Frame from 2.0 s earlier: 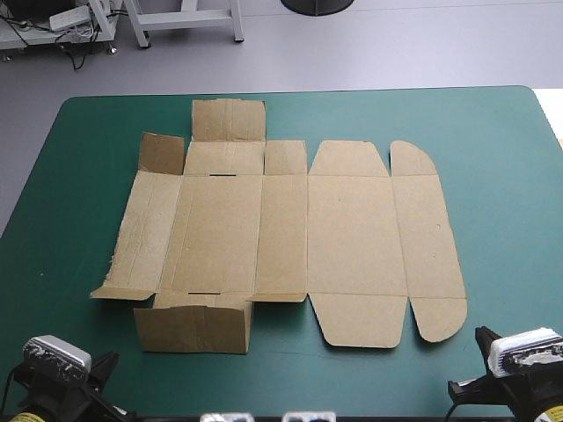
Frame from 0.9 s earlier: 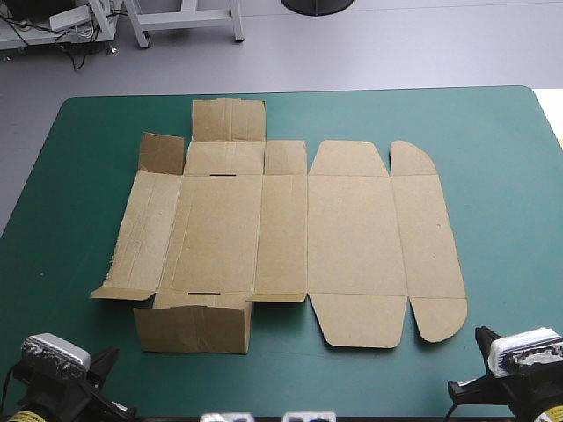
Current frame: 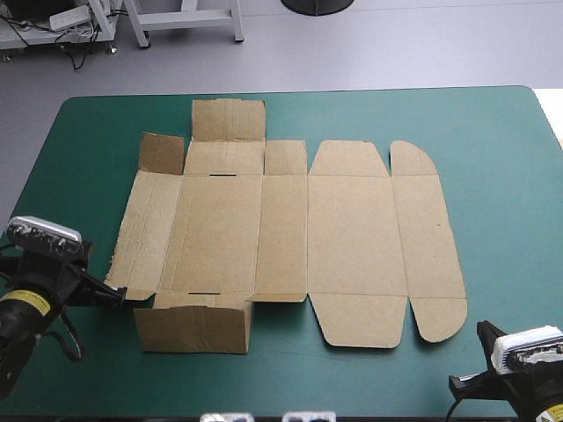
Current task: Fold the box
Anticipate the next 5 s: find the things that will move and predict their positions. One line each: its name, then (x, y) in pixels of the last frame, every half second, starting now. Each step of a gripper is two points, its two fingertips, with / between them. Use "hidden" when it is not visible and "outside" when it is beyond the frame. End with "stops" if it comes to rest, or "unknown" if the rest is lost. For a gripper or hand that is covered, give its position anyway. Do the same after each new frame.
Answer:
brown cardboard box: (281, 230) (281, 230) (281, 230) (281, 230) (281, 230) (285, 230) (289, 229) (301, 226) (303, 227) (304, 230) (302, 240)
left gripper: (86, 241)/(92, 244) (67, 211)/(74, 213) (75, 226)/(79, 230) (84, 242)/(85, 247) (93, 251)/(90, 259) (118, 247)/(112, 254) (142, 243)/(138, 246) (170, 234)/(167, 238) (177, 238)/(173, 242) (180, 222)/(176, 224) (183, 193)/(179, 192)

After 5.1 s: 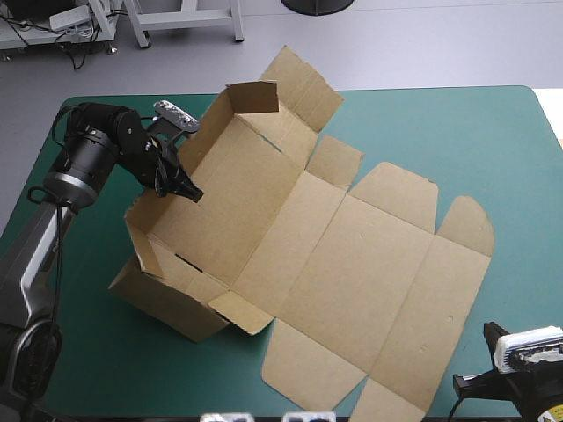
brown cardboard box: (302, 241) (291, 259) (286, 275) (303, 283) (304, 282) (306, 282) (308, 283) (308, 283) (302, 285) (298, 287) (294, 289)
left gripper: (183, 189)/(179, 188) (203, 186)/(200, 183) (226, 183)/(224, 179) (261, 184)/(261, 179) (268, 189)/(268, 185) (270, 191)/(270, 187) (273, 192)/(273, 187) (273, 192)/(273, 187) (271, 192)/(271, 188) stops
right gripper: (485, 324)/(493, 322) (486, 321)/(494, 319) (488, 313)/(496, 311) (497, 283)/(505, 282) (493, 192)/(501, 192) (453, 108)/(457, 112) (439, 118)/(442, 122) (423, 153)/(427, 158) (437, 174)/(440, 178) (434, 196)/(438, 201) (413, 221)/(416, 226)

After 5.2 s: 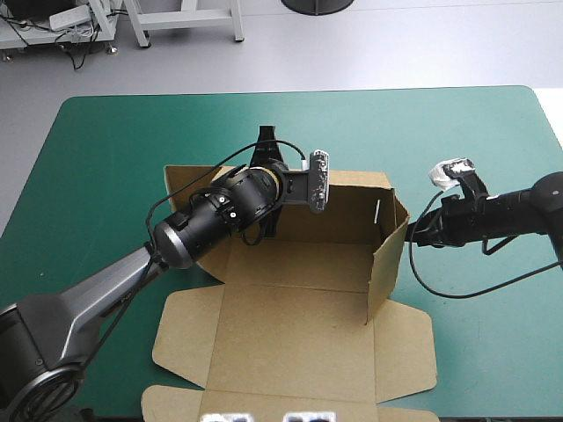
brown cardboard box: (293, 289) (293, 289) (292, 289) (292, 289) (292, 289) (292, 288) (294, 285) (303, 283) (314, 281) (320, 281) (325, 275)
left gripper: (268, 196)/(268, 192) (268, 196)/(268, 192) (268, 196)/(268, 192) (268, 196)/(268, 192) (269, 196)/(269, 191) (271, 194)/(271, 190) (271, 192)/(271, 188) (269, 190)/(269, 186) (268, 189)/(268, 185) (271, 192)/(270, 182) (254, 182)/(255, 174)
right gripper: (403, 233)/(406, 238) (394, 244)/(397, 250) (385, 255)/(389, 261) (377, 258)/(381, 264) (372, 249)/(375, 255) (367, 243)/(370, 249) (363, 234)/(368, 241) (370, 218)/(378, 231) (379, 201)/(390, 220) (381, 196)/(390, 216) (385, 186)/(395, 203)

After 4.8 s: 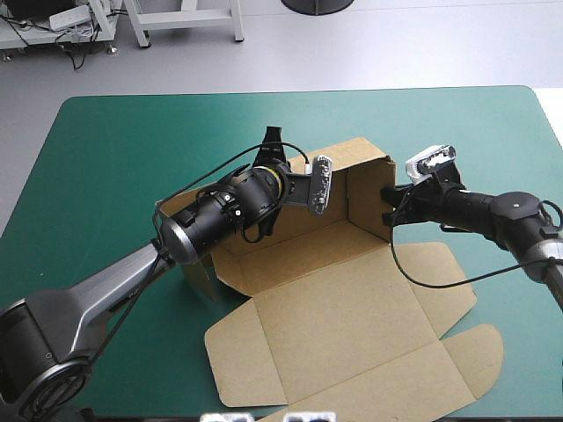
brown cardboard box: (323, 280) (328, 269) (332, 257) (333, 248) (317, 244) (321, 244) (318, 249) (317, 251) (317, 240) (338, 195) (355, 159)
left gripper: (273, 194)/(271, 180) (231, 168)/(236, 166) (189, 142)/(201, 151) (123, 118)/(141, 123) (67, 142)/(83, 155) (64, 144)/(81, 156) (67, 144)/(85, 156) (71, 143)/(88, 155) (71, 137)/(89, 148) (86, 119)/(101, 130) (133, 95)/(138, 103)
right gripper: (382, 193)/(391, 214) (390, 177)/(400, 191) (397, 160)/(409, 168) (399, 144)/(412, 146) (385, 158)/(396, 158) (376, 152)/(388, 153) (375, 134)/(396, 135) (375, 151)/(398, 151) (373, 170)/(389, 168) (408, 125)/(420, 125) (455, 83)/(468, 86)

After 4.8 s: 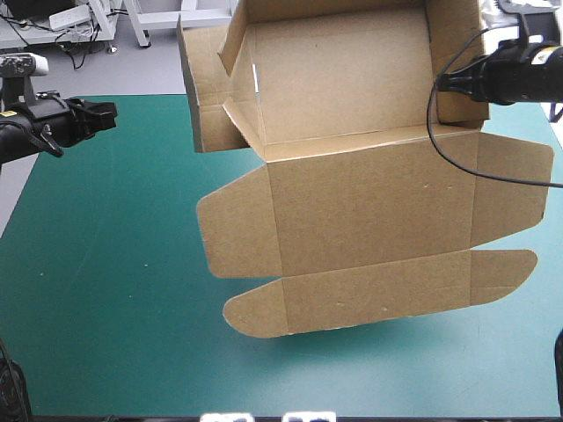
brown cardboard box: (362, 156) (348, 164) (348, 184) (350, 199) (356, 198) (356, 191) (346, 188) (329, 196) (319, 209) (303, 245) (288, 270)
left gripper: (107, 105)/(116, 115) (162, 86)/(163, 90) (191, 92)/(191, 97) (222, 98)/(222, 103) (248, 101)/(248, 108) (250, 103)/(250, 112) (244, 110)/(243, 119) (232, 122)/(226, 131) (221, 128)/(210, 133) (216, 160)/(204, 161) (213, 187)/(204, 188)
right gripper: (451, 86)/(464, 89) (458, 81)/(471, 85) (448, 106)/(461, 110) (441, 124)/(455, 128) (444, 123)/(457, 127) (443, 120)/(456, 124) (429, 121)/(442, 124) (404, 126)/(419, 130) (394, 136)/(408, 138) (370, 173)/(381, 173) (349, 202)/(358, 200)

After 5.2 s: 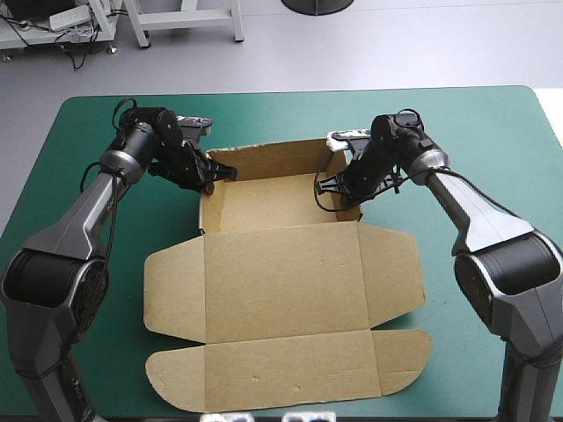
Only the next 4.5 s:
brown cardboard box: (283, 272) (282, 272) (282, 272) (282, 272) (282, 272) (321, 258) (368, 242) (415, 233) (460, 237) (494, 239)
left gripper: (211, 192)/(203, 192) (214, 190)/(203, 190) (220, 175)/(196, 174) (214, 127)/(190, 132) (142, 117)/(116, 113) (106, 197)/(80, 191) (83, 296)/(56, 291) (67, 353)/(41, 348) (65, 351)/(38, 347) (62, 350)/(36, 345)
right gripper: (345, 205)/(354, 203) (341, 203)/(353, 200) (339, 185)/(360, 182) (339, 160)/(359, 160) (344, 176)/(362, 174) (379, 170)/(394, 168) (421, 157)/(433, 156) (446, 149)/(456, 149) outside outside

